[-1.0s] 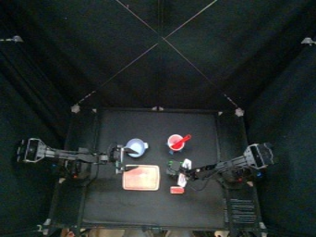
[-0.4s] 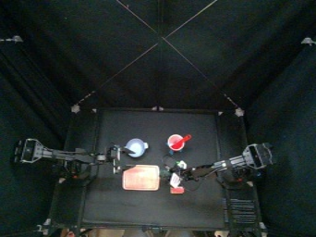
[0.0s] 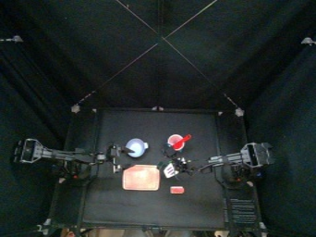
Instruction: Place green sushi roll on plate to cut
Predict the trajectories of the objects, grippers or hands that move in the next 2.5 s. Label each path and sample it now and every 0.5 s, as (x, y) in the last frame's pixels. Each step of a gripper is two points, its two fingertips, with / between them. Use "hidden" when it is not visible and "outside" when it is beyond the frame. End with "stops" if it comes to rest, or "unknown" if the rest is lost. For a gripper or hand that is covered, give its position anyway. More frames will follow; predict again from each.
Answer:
green sushi roll: (161, 166) (158, 157) (153, 157) (153, 162) (153, 168) (153, 173)
left gripper: (135, 152)/(135, 166) (133, 151)/(133, 165) (127, 148)/(127, 162) stops
right gripper: (160, 169)/(163, 163) (157, 161)/(160, 154) (152, 160)/(154, 154) (152, 166)/(154, 159) (152, 171)/(154, 165) (152, 177)/(154, 170)

